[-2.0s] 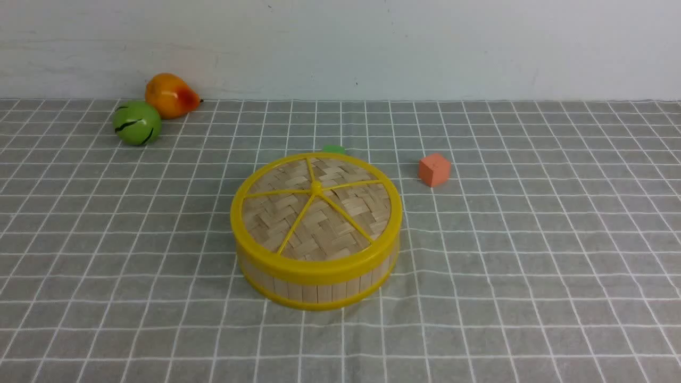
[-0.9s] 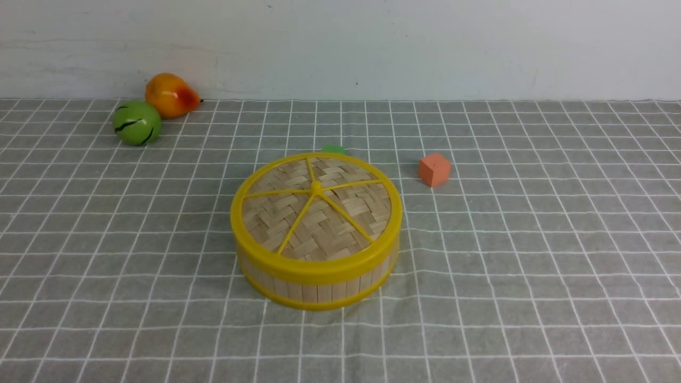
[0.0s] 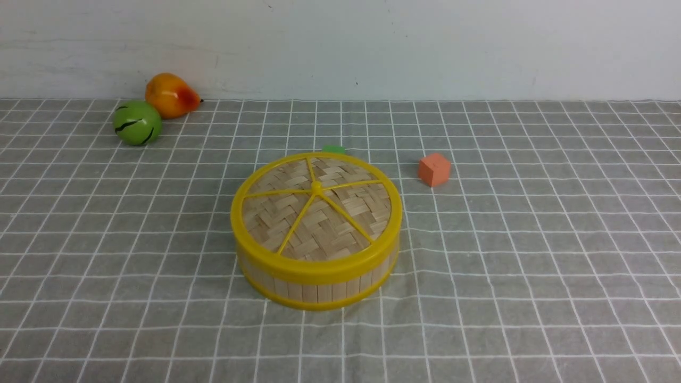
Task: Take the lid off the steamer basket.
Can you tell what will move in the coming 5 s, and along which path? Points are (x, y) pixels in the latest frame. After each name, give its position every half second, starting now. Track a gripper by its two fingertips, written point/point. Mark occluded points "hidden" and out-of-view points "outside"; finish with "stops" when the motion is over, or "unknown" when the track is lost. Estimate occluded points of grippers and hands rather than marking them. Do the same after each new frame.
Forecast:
yellow-rimmed woven steamer lid: (316, 216) (316, 216) (316, 216) (316, 216) (316, 216) (316, 216) (316, 216) (316, 216) (292, 172) (209, 87) (107, 138)
robot's left gripper: outside outside outside (30, 150)/(30, 150) (235, 163)/(235, 163) (315, 158)/(332, 163) (306, 181)/(333, 192) (313, 186)/(322, 189) (313, 146)/(322, 150) (176, 24)/(188, 27) (96, 118)/(107, 118)

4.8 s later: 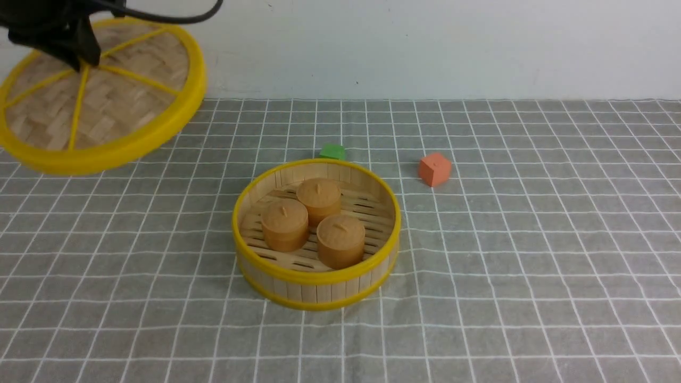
yellow-rimmed woven steamer lid: (100, 95) (119, 202) (143, 234) (149, 237) stops
robot's left gripper: (83, 56)/(96, 55) (102, 182)/(112, 182) (136, 209)/(146, 207) (133, 211)/(160, 205) (87, 35)/(87, 35) outside outside outside (9, 262)/(9, 262) (0, 339)/(0, 339) outside

